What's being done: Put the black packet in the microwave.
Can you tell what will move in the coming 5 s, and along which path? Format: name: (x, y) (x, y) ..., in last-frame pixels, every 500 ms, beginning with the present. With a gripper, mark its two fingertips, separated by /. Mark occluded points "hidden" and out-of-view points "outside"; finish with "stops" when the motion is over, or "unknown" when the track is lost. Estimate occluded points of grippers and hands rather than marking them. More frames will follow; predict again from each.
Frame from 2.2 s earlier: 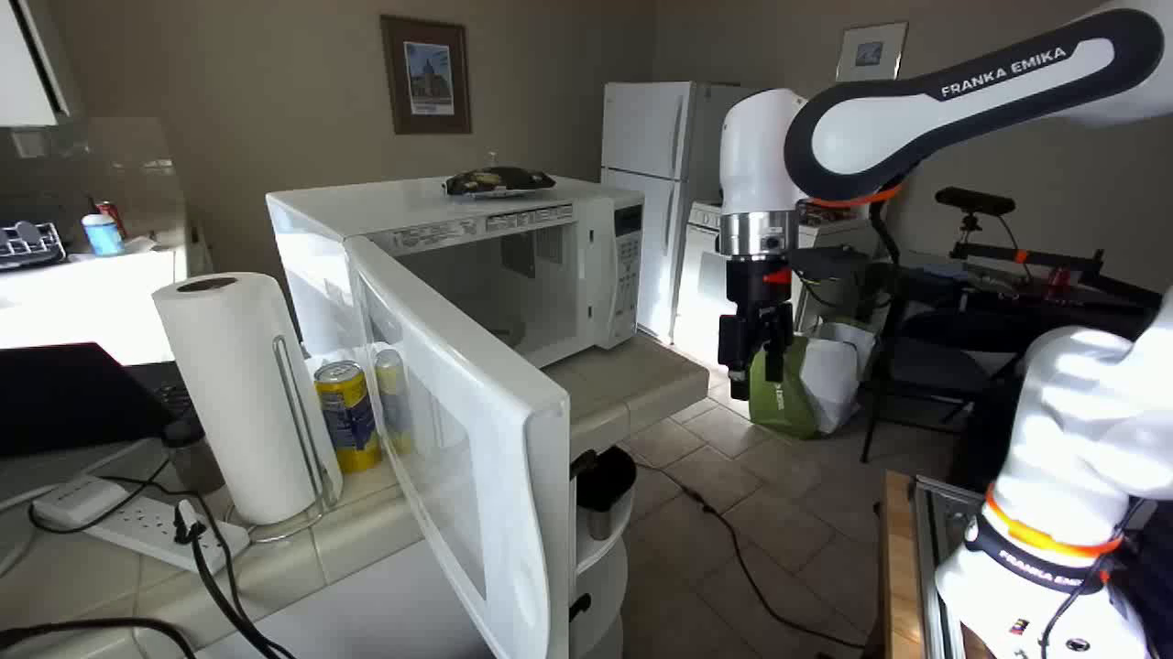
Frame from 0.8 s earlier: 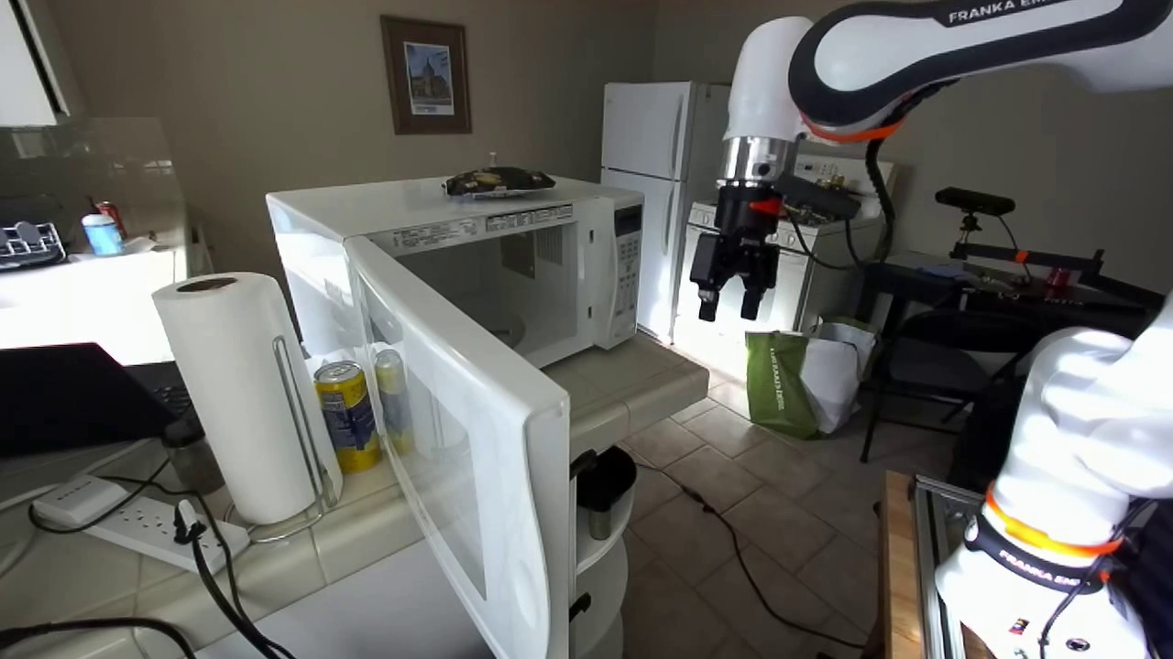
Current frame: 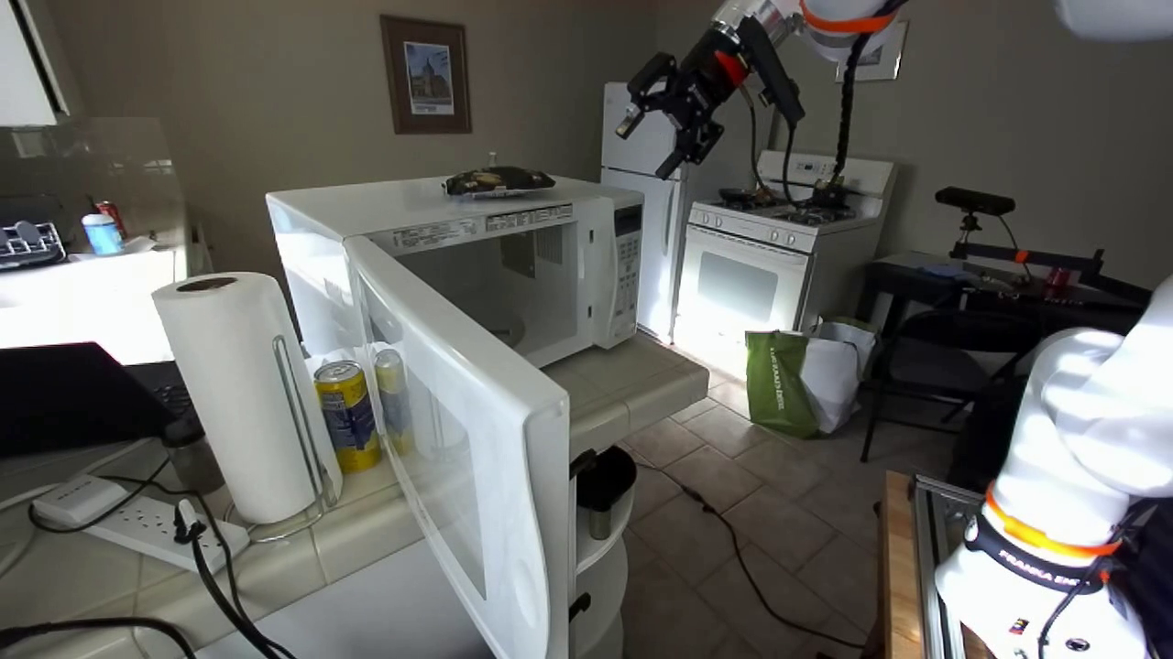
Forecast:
black packet: (499, 181) (499, 181) (499, 181) (499, 181) (499, 181) (496, 181) (506, 184) (526, 189) (546, 194) (641, 270) (601, 309)
gripper: (660, 179)/(623, 142) (605, 180)/(572, 139) (590, 180)/(558, 137) (588, 175)/(556, 132) (577, 185)/(545, 145) (555, 191)/(534, 167) (537, 184)/(535, 182) (548, 176)/(547, 175) (614, 174)/(613, 174) (653, 216)/(652, 216) (608, 265)/(607, 265)

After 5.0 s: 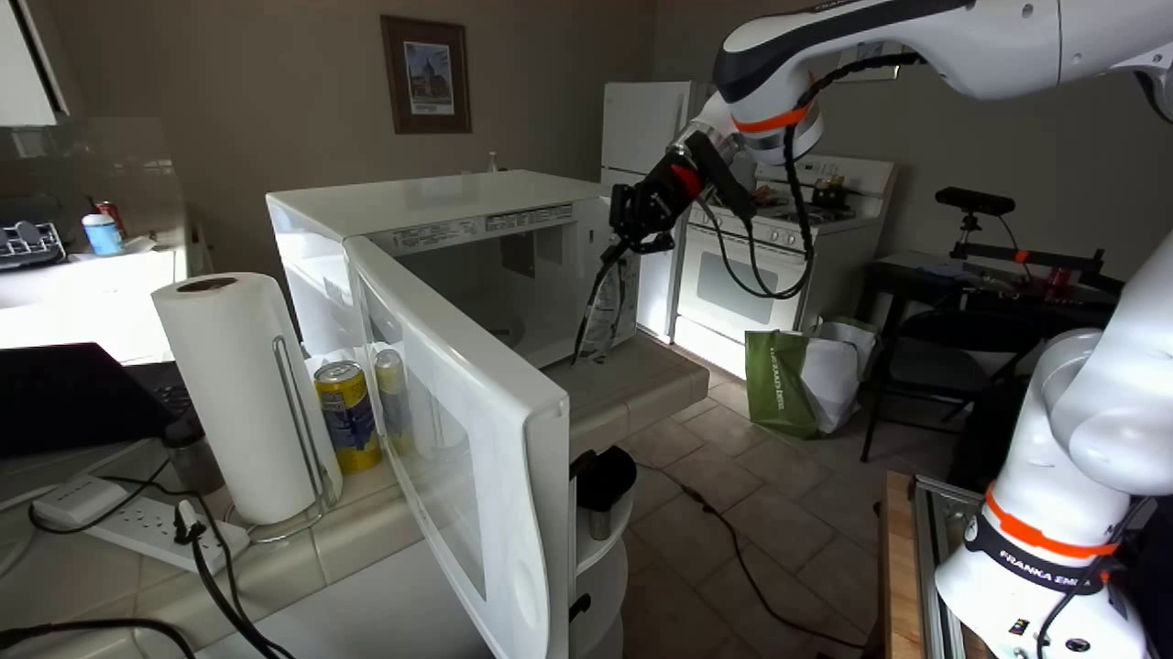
black packet: (601, 309) (564, 307) (527, 306) (493, 305) (487, 329) (483, 343) (488, 331) (495, 311) (491, 327) (469, 335) (467, 329)
gripper: (608, 265)/(607, 265) (536, 290)/(536, 289) (500, 265)/(500, 265) (499, 266)/(498, 265) (500, 309)/(499, 309) (508, 343)/(507, 342) (517, 325)/(517, 325) (497, 277)/(496, 276) (500, 310)/(500, 310) (501, 341)/(501, 341) (477, 318)/(476, 318)

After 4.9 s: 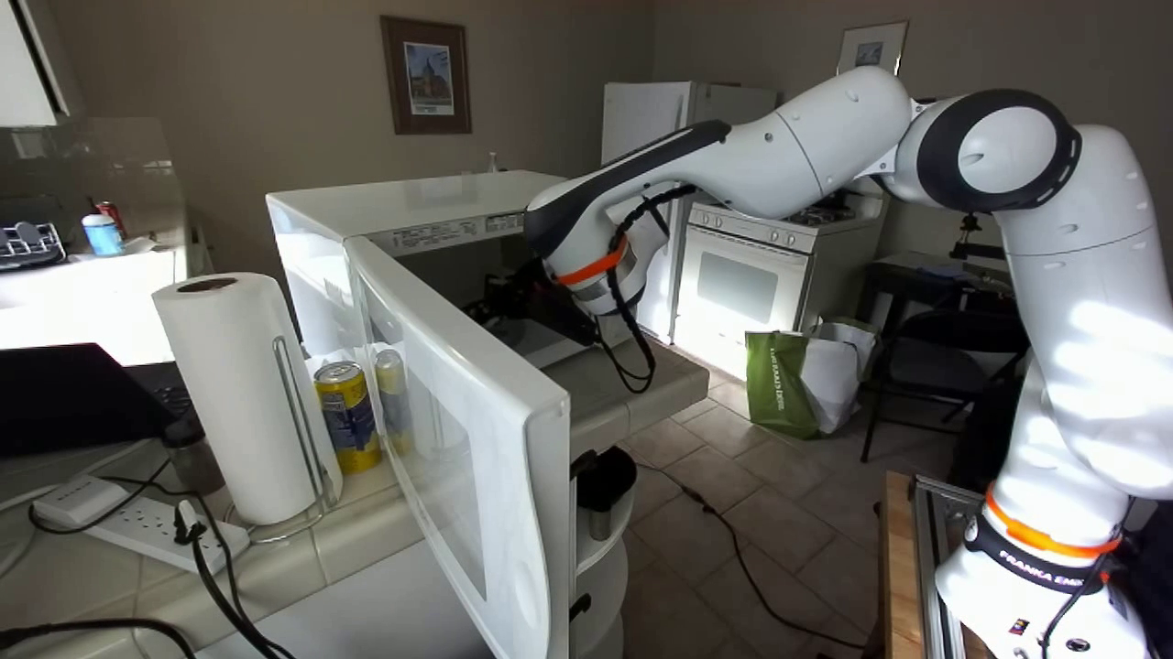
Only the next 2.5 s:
gripper: (478, 319)/(478, 318) (479, 331)/(473, 329) (508, 342)/(480, 330) (549, 343)/(511, 323) (588, 308)/(548, 292) (645, 218)/(613, 213)

